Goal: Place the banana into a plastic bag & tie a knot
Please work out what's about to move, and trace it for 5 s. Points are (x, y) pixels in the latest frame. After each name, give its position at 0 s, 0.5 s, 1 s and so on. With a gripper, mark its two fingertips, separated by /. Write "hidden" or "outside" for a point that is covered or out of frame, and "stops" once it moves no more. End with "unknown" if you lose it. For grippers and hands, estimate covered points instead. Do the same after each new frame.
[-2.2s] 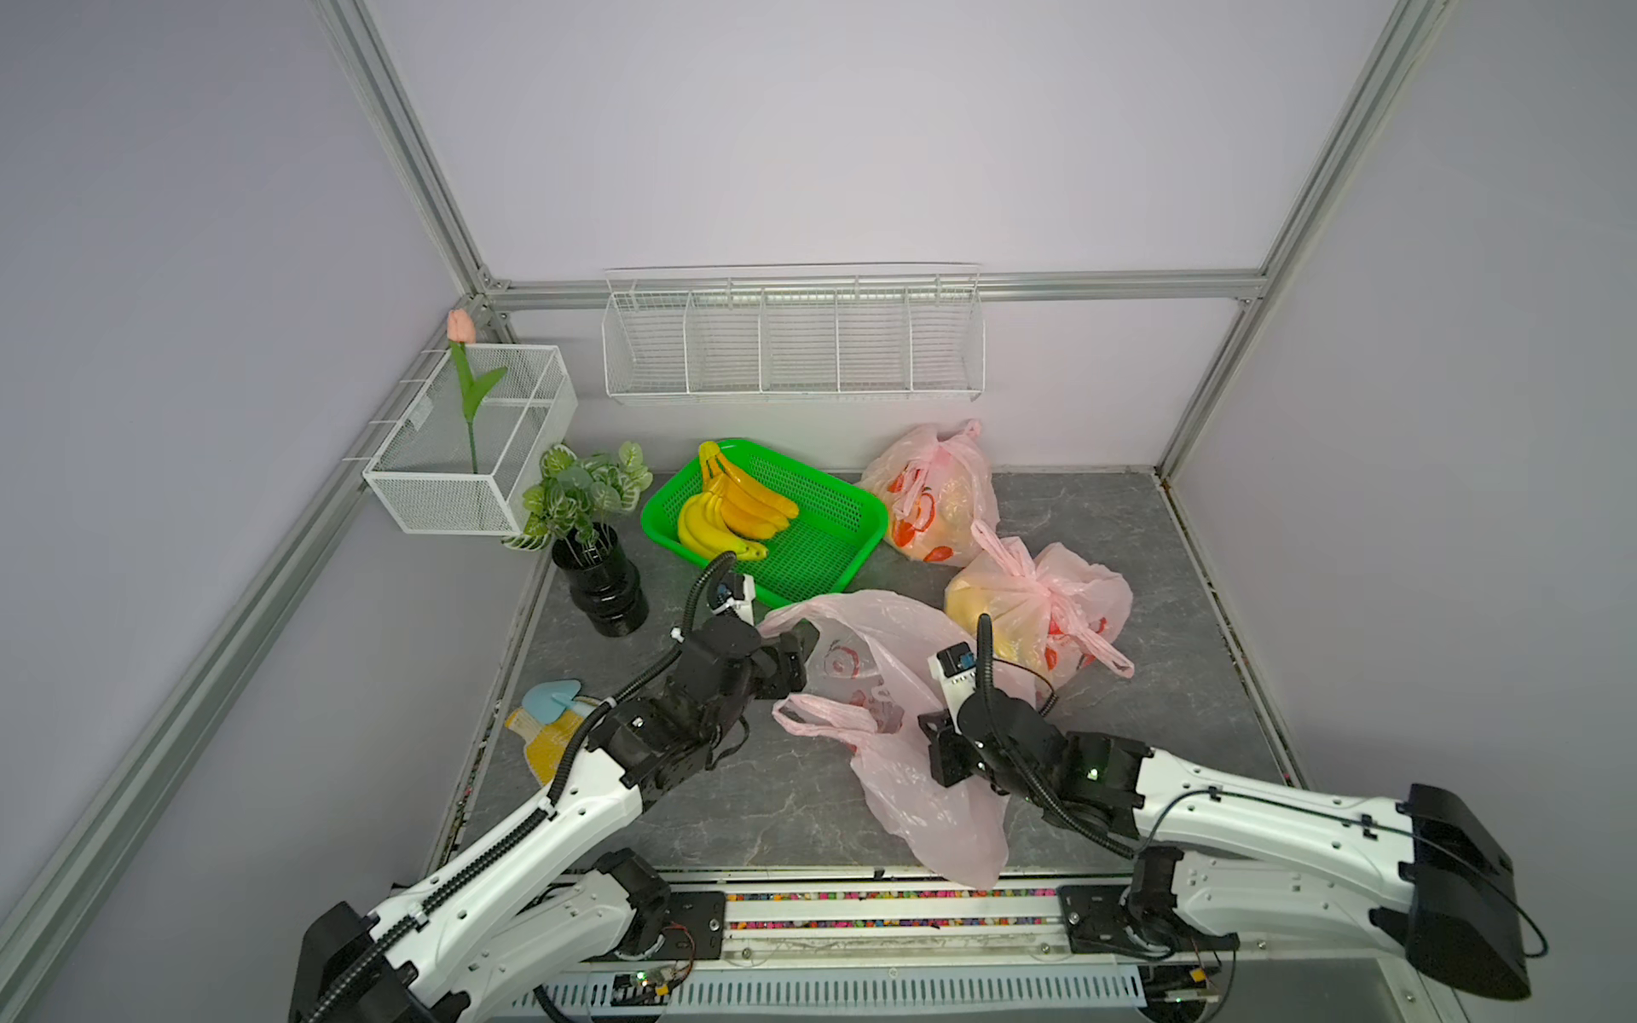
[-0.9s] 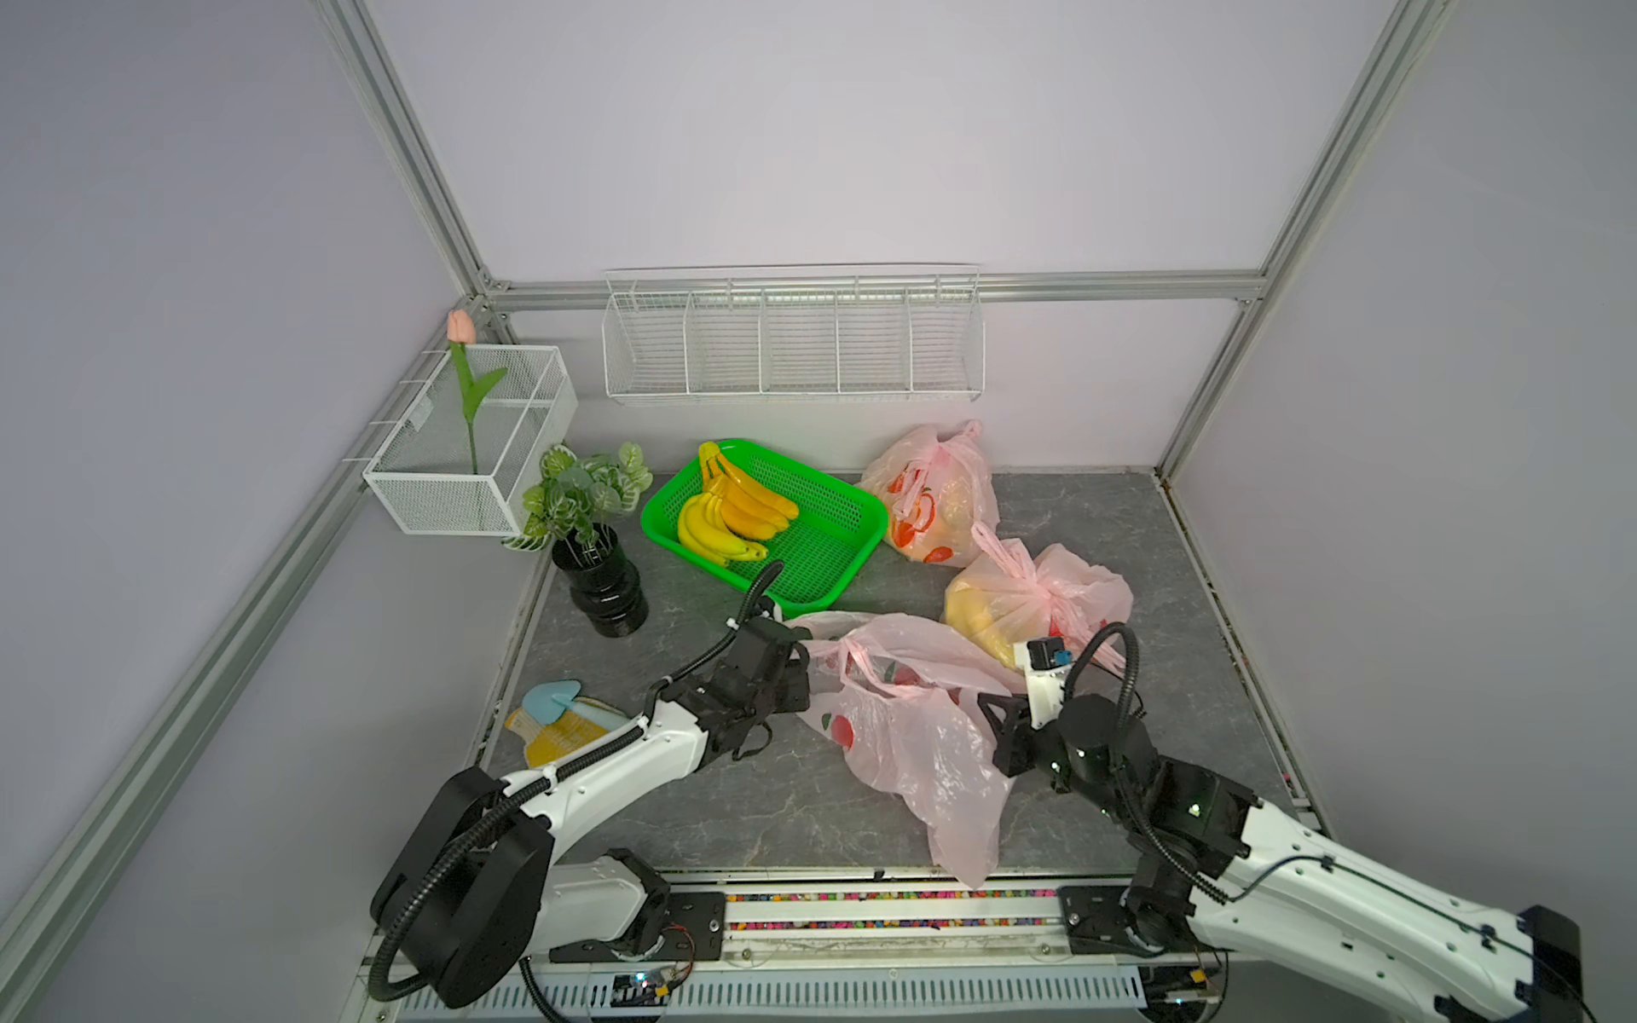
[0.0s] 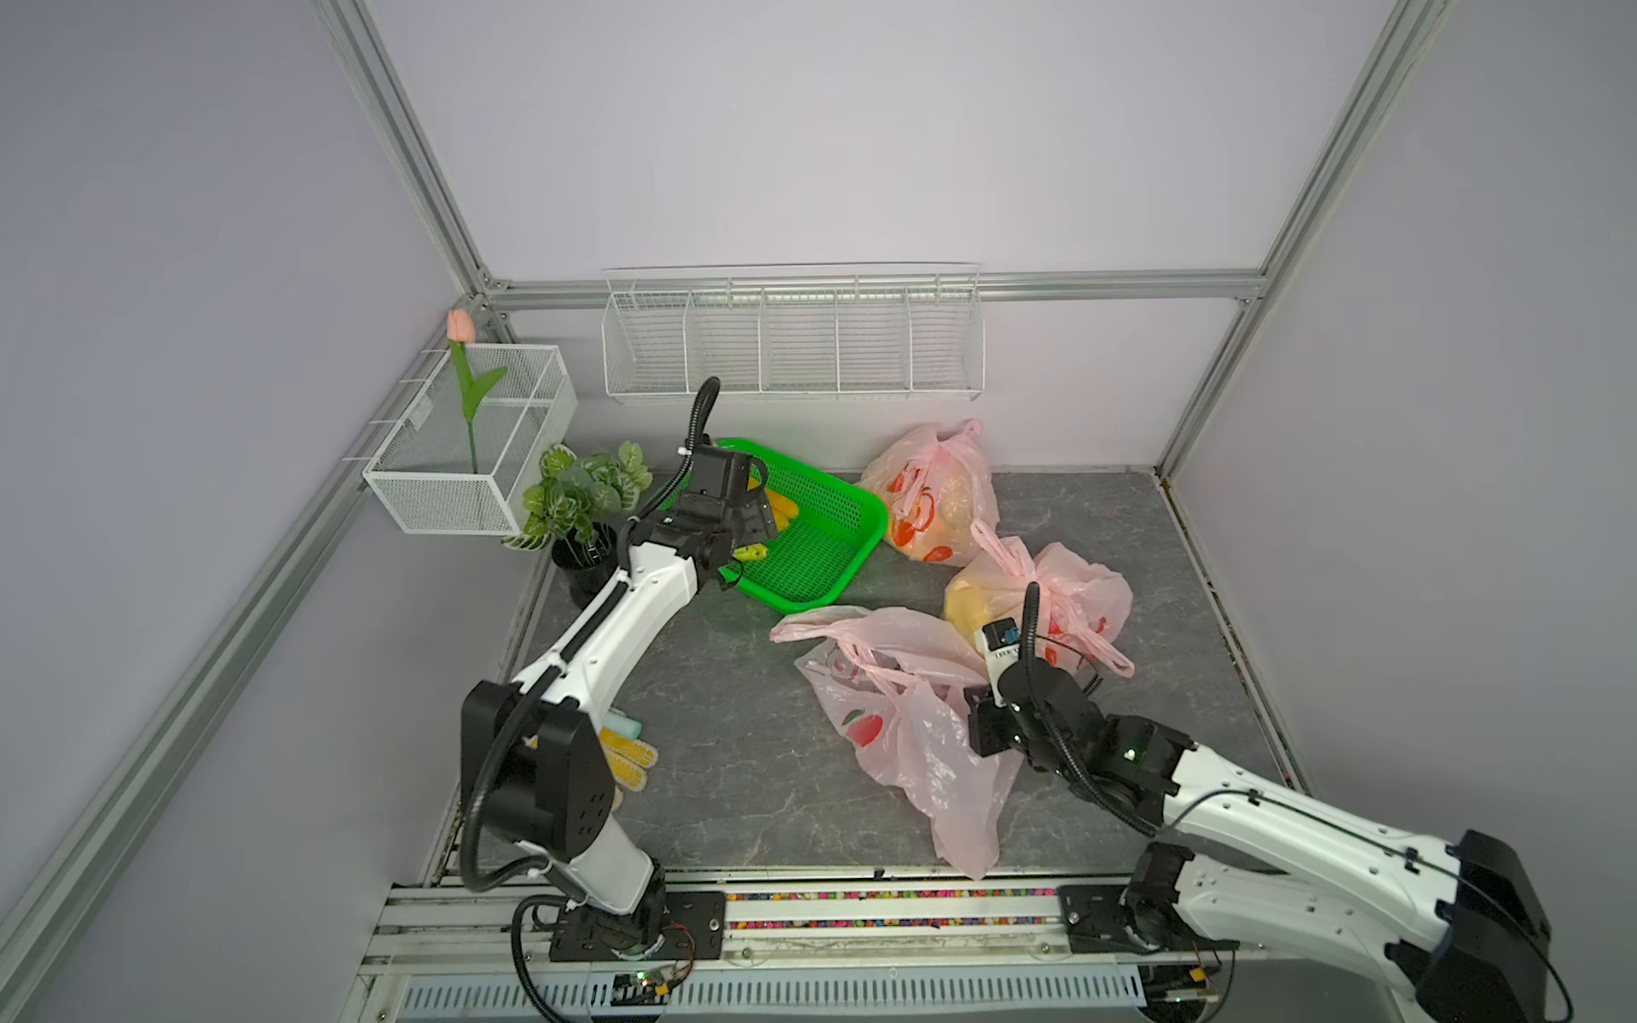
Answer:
untied pink plastic bag: (913, 711) (913, 711) (913, 711) (913, 711) (918, 713) (928, 717) (946, 722) (960, 724) (963, 718) (955, 714) (944, 716)
bright yellow banana bunch: (714, 532) (719, 535) (724, 536) (735, 531) (750, 526) (760, 557) (799, 670) (828, 727) (839, 716) (834, 712) (817, 713)
left gripper: (757, 519)/(721, 514) (743, 530)/(708, 520) (738, 531)/(710, 520) (742, 524)/(716, 514) (755, 520)/(730, 510) (761, 561)/(735, 544) (804, 677)/(783, 652) (848, 730)/(827, 702) (864, 728)/(843, 698) (860, 724)/(839, 693) (845, 715)/(822, 685)

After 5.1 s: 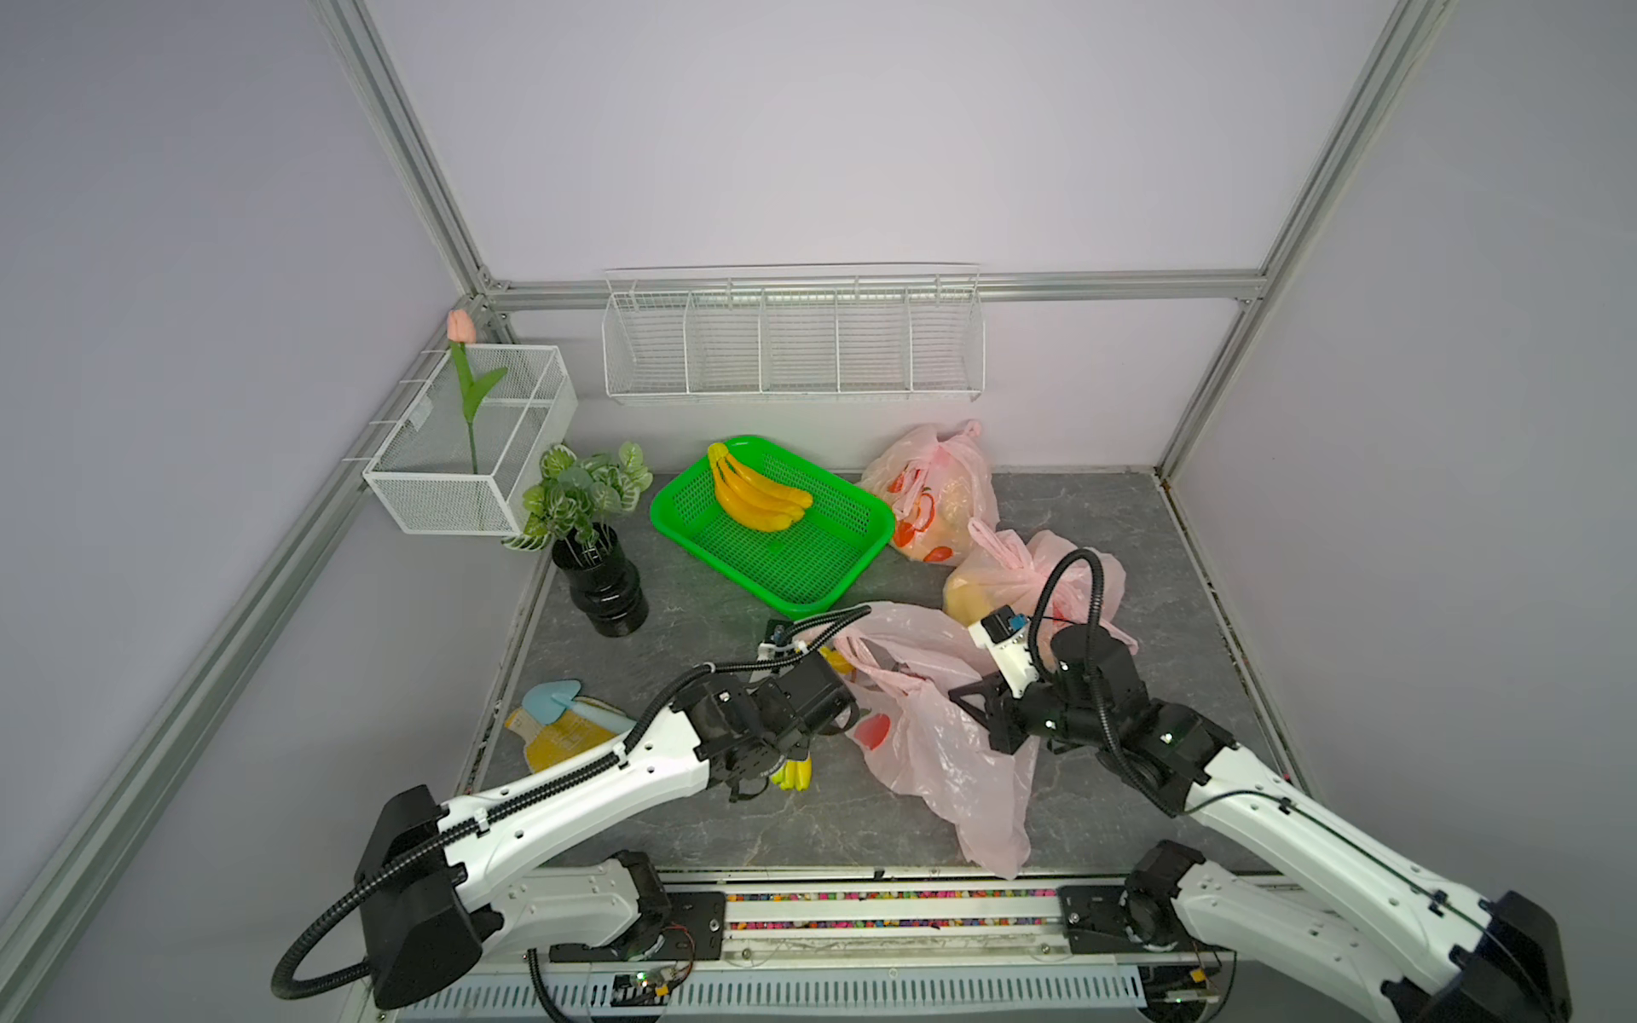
bright yellow banana bunch: (813, 714) (834, 714) (864, 708) (867, 704) (870, 699) (877, 680) (893, 651) (897, 677) (903, 698) stops
left gripper: (842, 714)/(818, 683) (875, 706)/(852, 675) (898, 693)/(875, 665) (891, 699)/(870, 670) (884, 705)/(865, 675) (885, 697)/(867, 666) (904, 670)/(886, 641) (904, 695)/(889, 656) (905, 719)/(896, 668) (891, 706)/(878, 656) (860, 658)/(839, 612)

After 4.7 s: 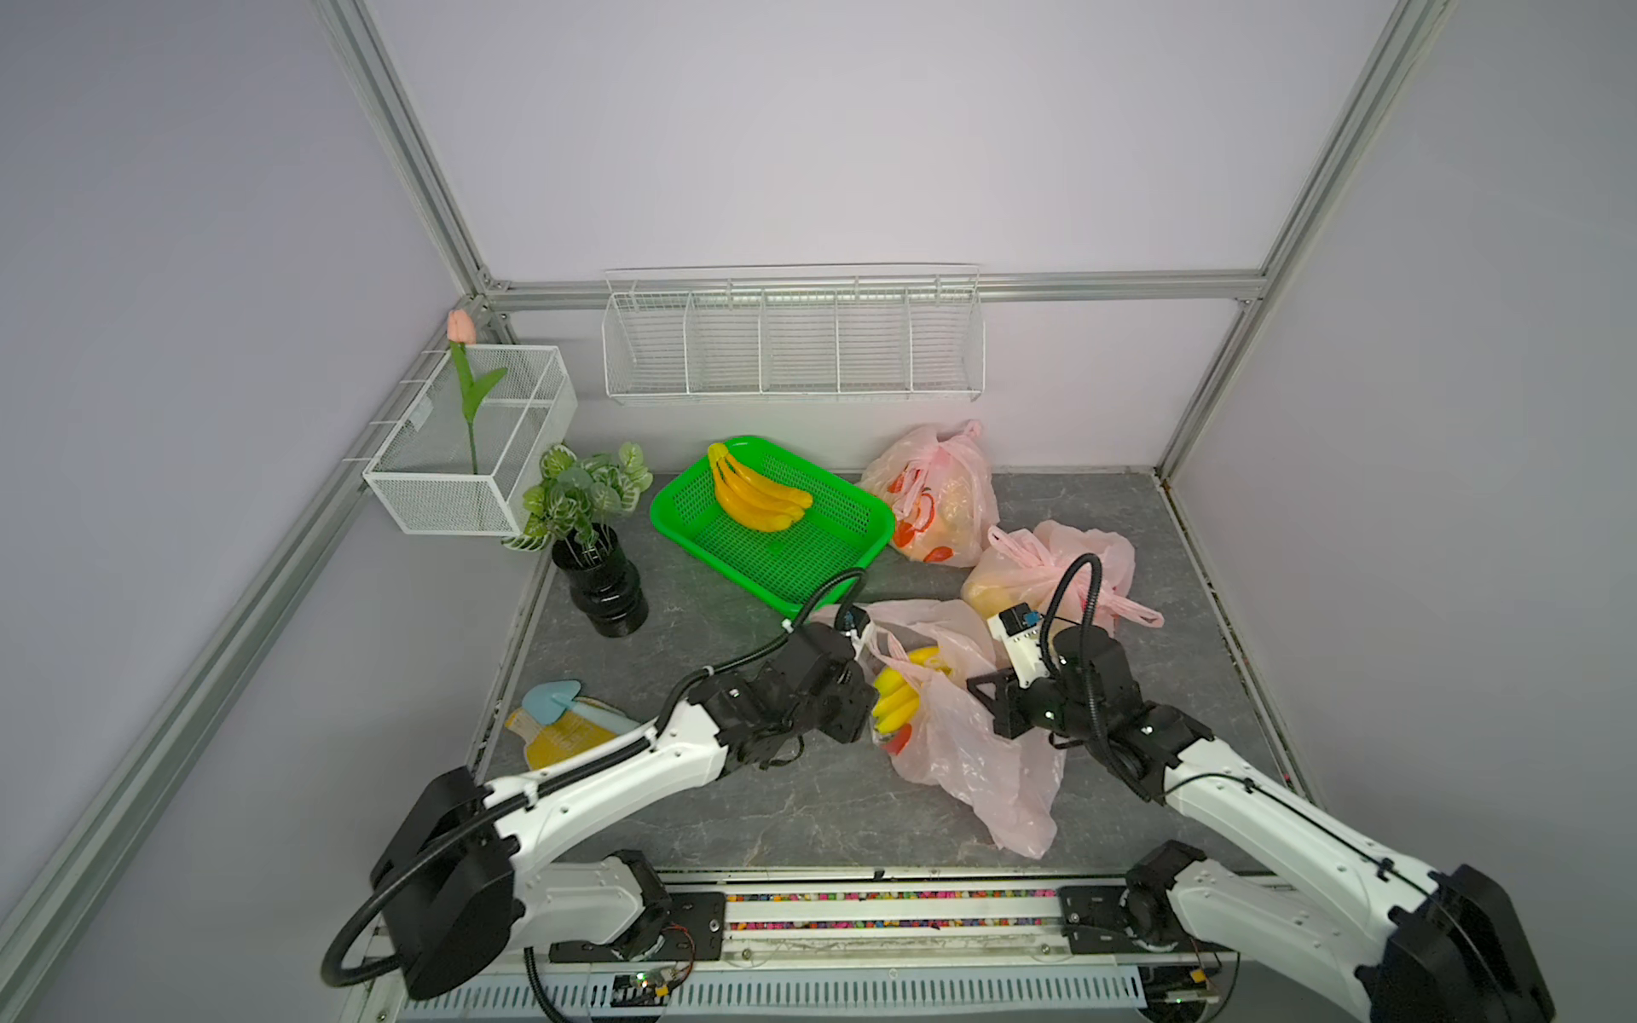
orange-yellow banana bunch: (754, 491) (754, 491) (754, 491) (754, 491) (753, 491) (753, 496) (770, 520) (787, 545) (859, 662) (898, 734) (905, 683)
left gripper: (877, 698)/(862, 650) (851, 632)/(827, 590) (829, 566)/(798, 533) (810, 515)/(774, 490) (800, 518)/(770, 494) (790, 520)/(771, 500) (798, 551)/(774, 529) (807, 582)/(777, 559) (849, 719)/(821, 683) (885, 790)/(864, 749) (888, 739)/(867, 703)

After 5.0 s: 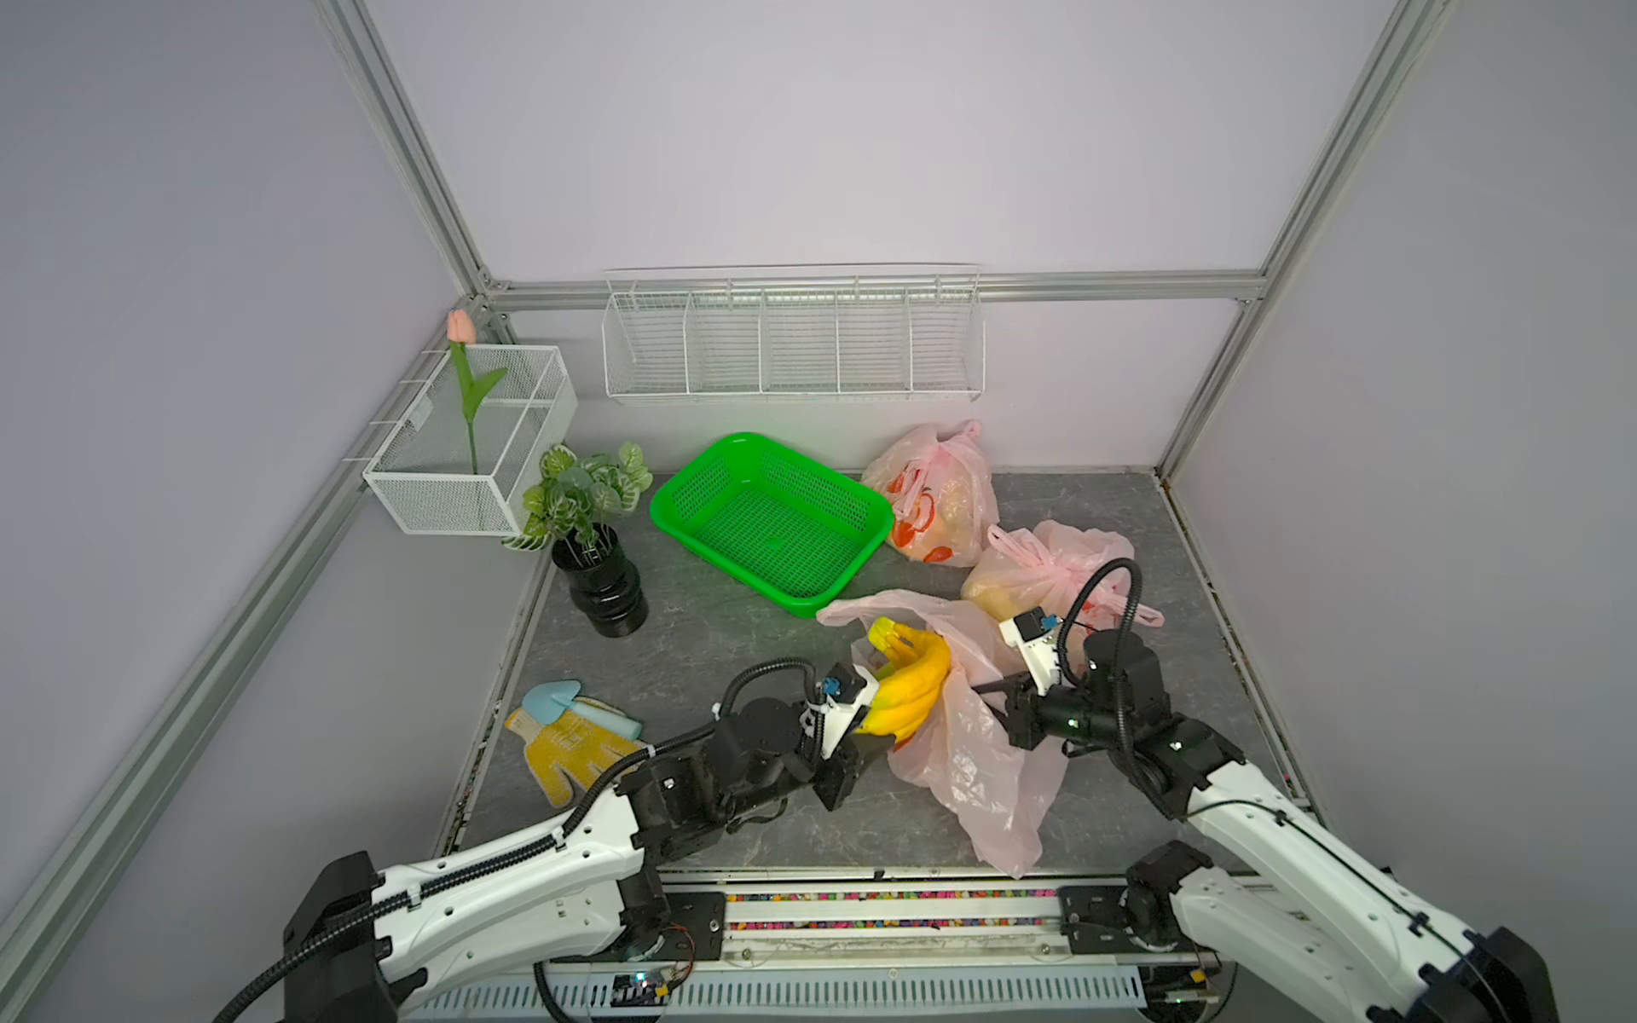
untied pink plastic bag: (967, 721) (969, 719) (976, 706) (985, 710) (991, 720) (992, 721) (994, 723) (999, 727) stops
bright yellow banana bunch: (908, 685) (919, 677) (934, 651) (932, 653) (924, 669) (926, 670) (928, 672) (934, 676) (948, 679) stops
orange-yellow banana bunch: (905, 683) (929, 662) (953, 647) (950, 668) (939, 691) (938, 692) (937, 693) (941, 694) (950, 697) stops
left gripper: (888, 739)/(867, 703) (917, 714)/(897, 678) (948, 692)/(927, 655) (945, 721)/(931, 678) (924, 749)/(914, 698) (903, 735)/(892, 680) (909, 708)/(895, 662) (954, 678)/(930, 642) (967, 694)/(951, 657) (944, 684)/(930, 643) (913, 624)/(900, 598)

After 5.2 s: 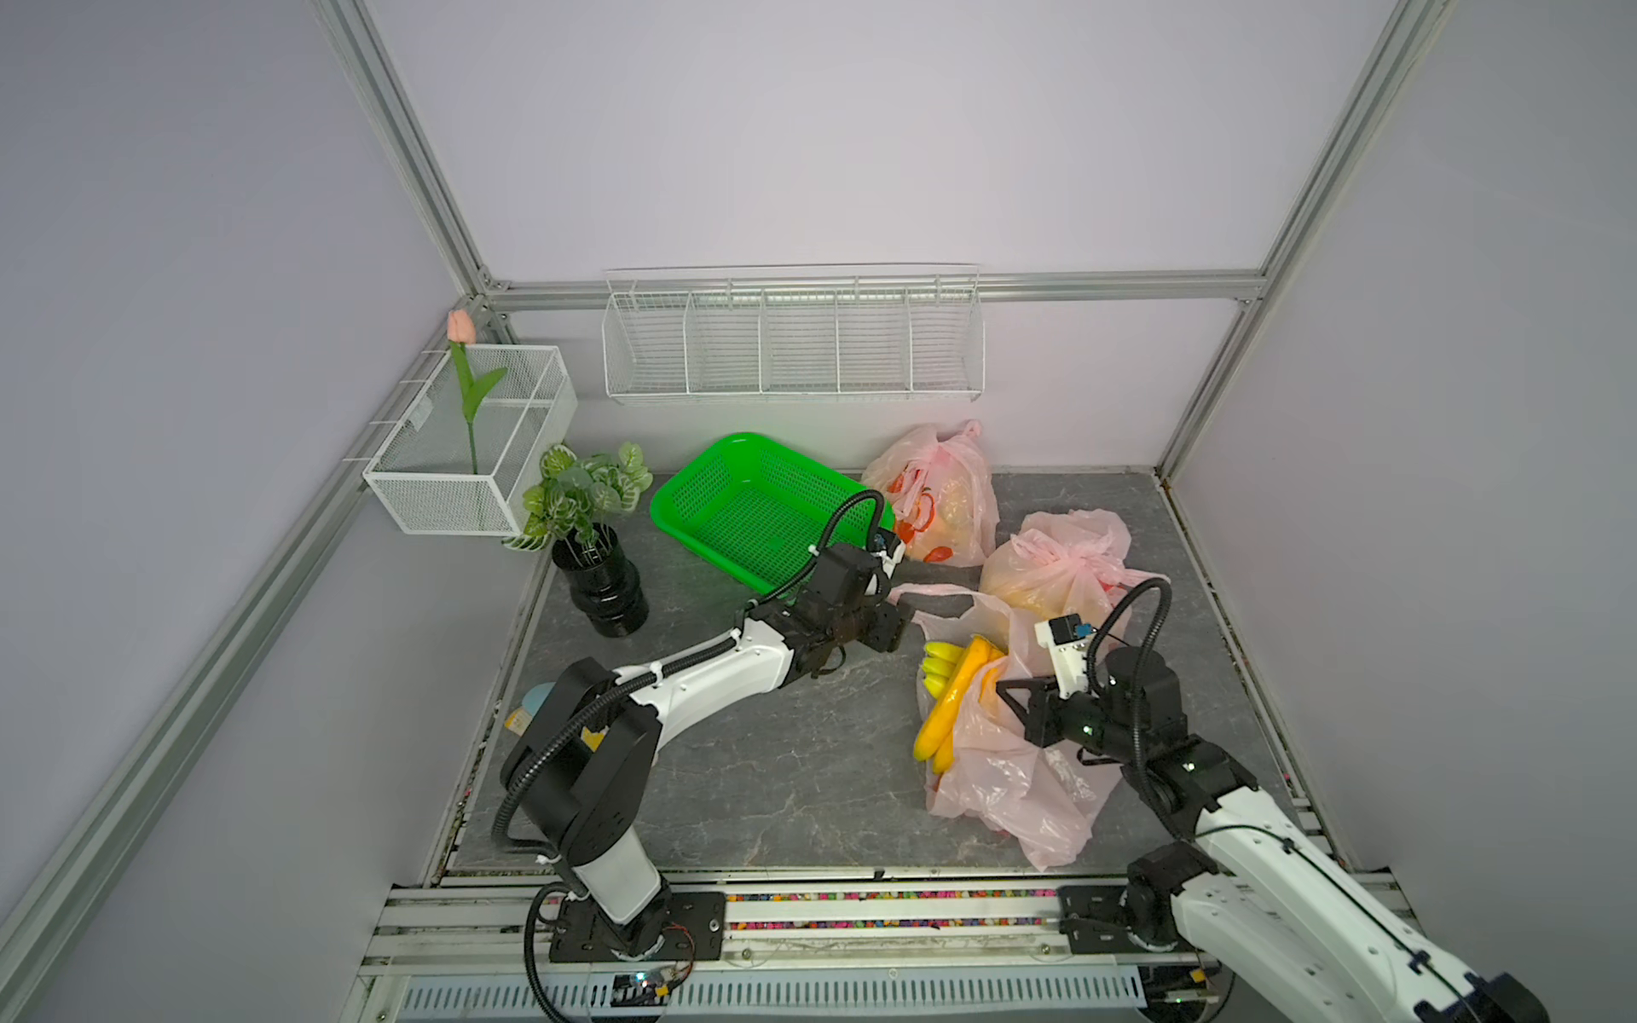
untied pink plastic bag: (1010, 729) (1004, 711) (998, 693) (1013, 685) (1009, 685) (999, 683) (989, 680) (995, 680) (1002, 680) (1013, 685) (1018, 688)
left gripper: (913, 614)/(898, 591) (924, 657)/(912, 640) (934, 701)/(925, 689) (941, 714)/(933, 704) stops
right gripper: (992, 685)/(1000, 678) (982, 669)/(987, 661) (971, 653)/(975, 644) (983, 647)/(976, 623) (1002, 719)/(988, 687) (1007, 733)/(997, 694) (998, 719)/(993, 683) (1019, 692)/(1018, 673) (1045, 673)/(1050, 662) (1069, 674)/(1074, 664) (1070, 686)/(1071, 671)

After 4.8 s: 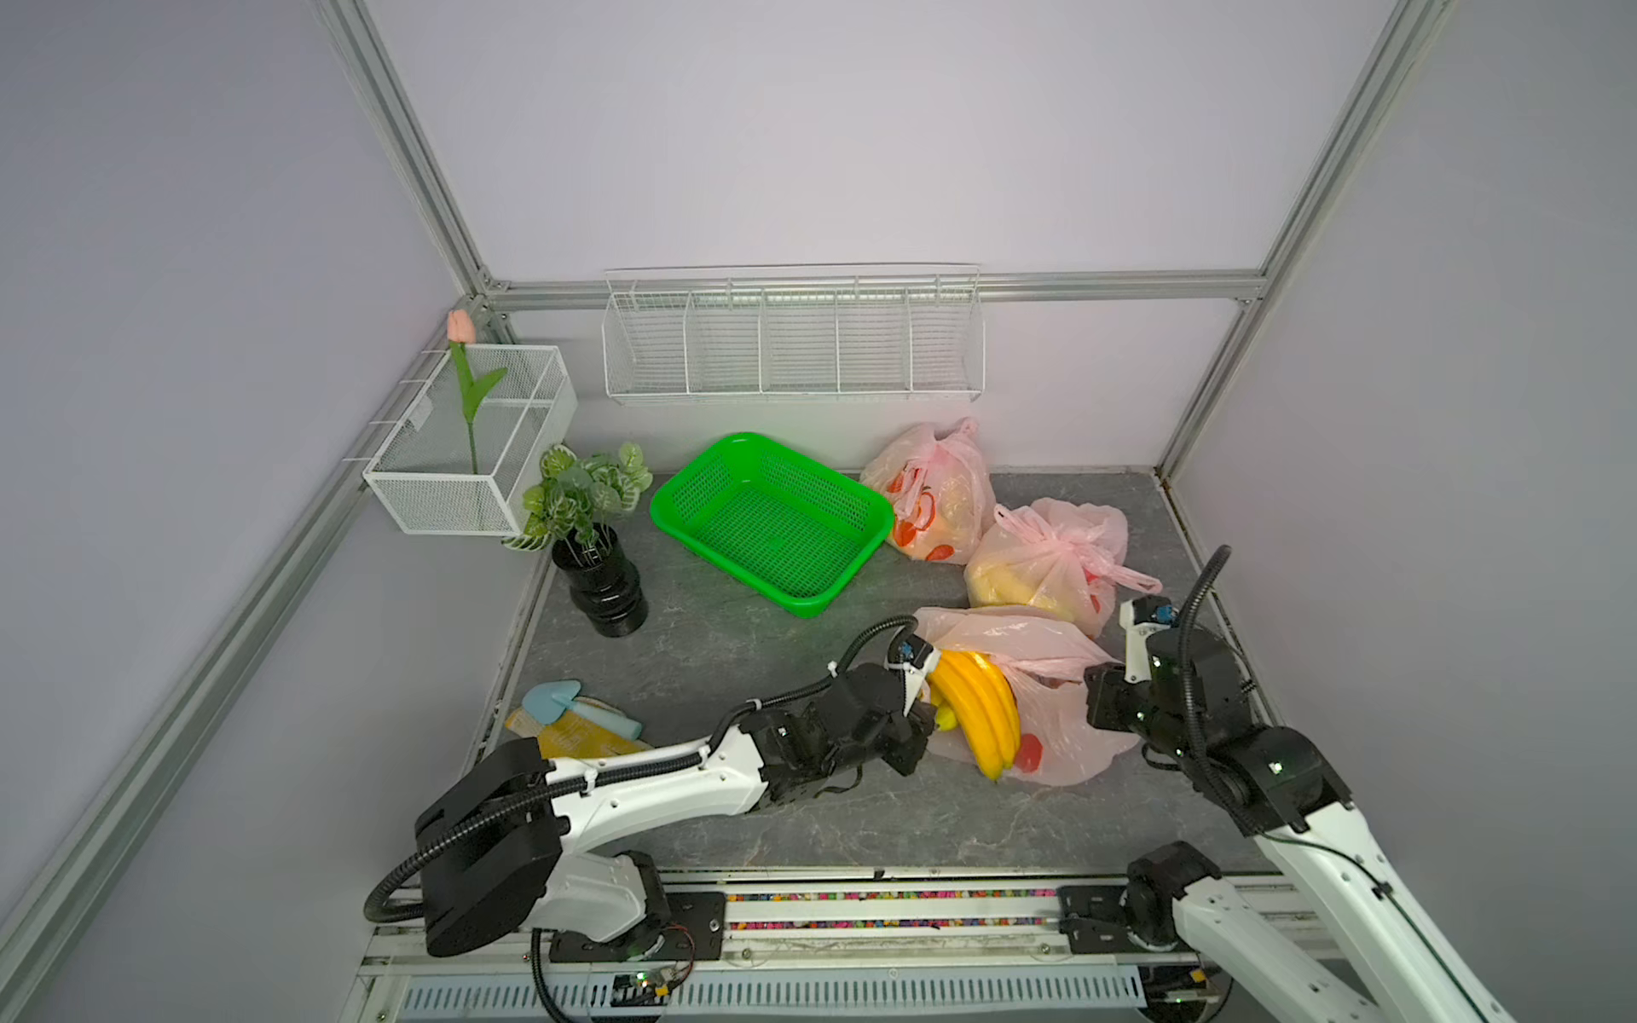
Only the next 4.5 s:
untied pink plastic bag: (1021, 688) (1015, 688) (1009, 688) (1010, 689) (1021, 691) (1029, 696) (1015, 702) (984, 668) (931, 649) (905, 664)
bright yellow banana bunch: (949, 698) (949, 698) (949, 698) (952, 700) (960, 706) (969, 714) (981, 721) (961, 698) (903, 679) (874, 689)
orange-yellow banana bunch: (977, 708) (977, 706) (977, 704) (980, 704) (987, 706) (995, 713) (1007, 718) (983, 687) (925, 675) (900, 683)
left gripper: (936, 716)/(929, 706) (939, 715)/(931, 705) (942, 714)/(934, 704) (948, 712)/(940, 702) (957, 707)/(949, 697) (967, 700)/(959, 689) (973, 661)/(966, 651) (926, 589)/(919, 579) (881, 548)/(873, 538) (894, 575)/(887, 565)
right gripper: (1085, 678)/(1090, 668) (1048, 697)/(1044, 677) (1012, 717)/(999, 687) (996, 727)/(982, 694) (1012, 723)/(1005, 695) (1024, 714)/(1025, 693) (1026, 671)/(1032, 661) (1034, 605)/(1041, 597) (1021, 595)/(1017, 577) (999, 665)/(975, 632)

